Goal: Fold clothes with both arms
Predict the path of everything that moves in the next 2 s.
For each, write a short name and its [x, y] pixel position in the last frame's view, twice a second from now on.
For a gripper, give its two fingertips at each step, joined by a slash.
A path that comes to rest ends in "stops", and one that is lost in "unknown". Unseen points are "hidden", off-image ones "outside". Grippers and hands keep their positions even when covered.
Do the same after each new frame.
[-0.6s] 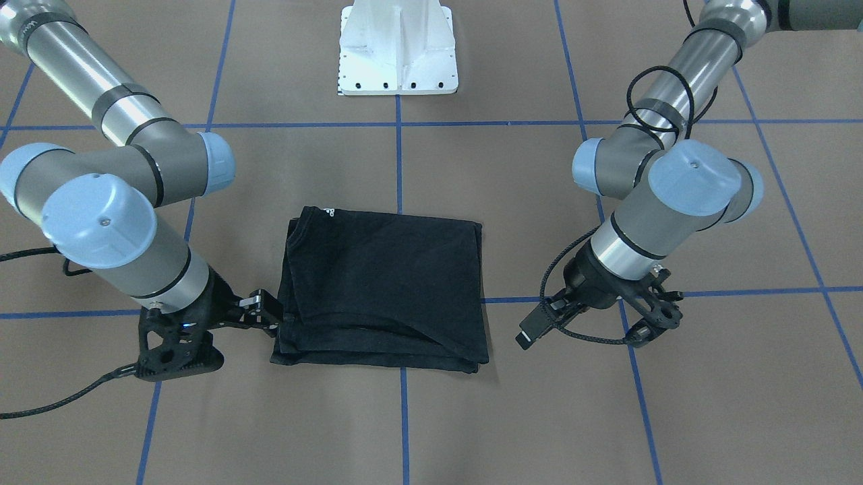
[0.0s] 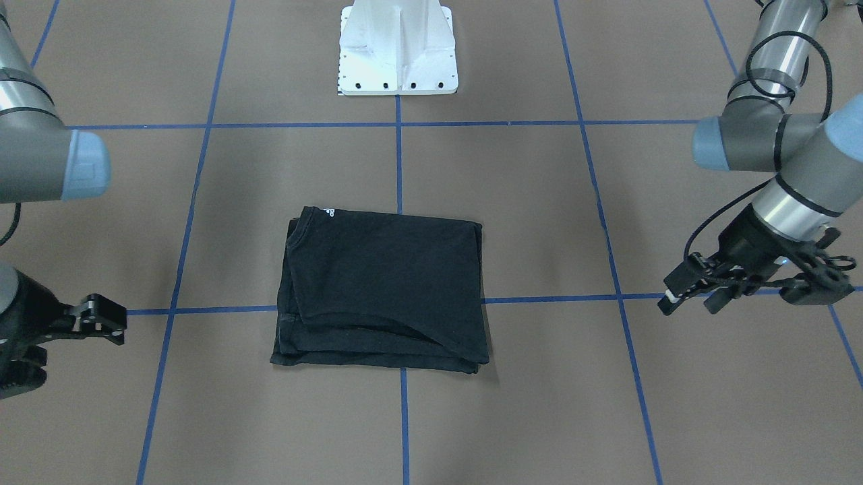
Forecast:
robot's left gripper: [701, 311]/[658, 312] [824, 290]/[774, 285] outside/[850, 263] outside outside
robot's right gripper: [124, 338]/[53, 357] outside outside outside outside

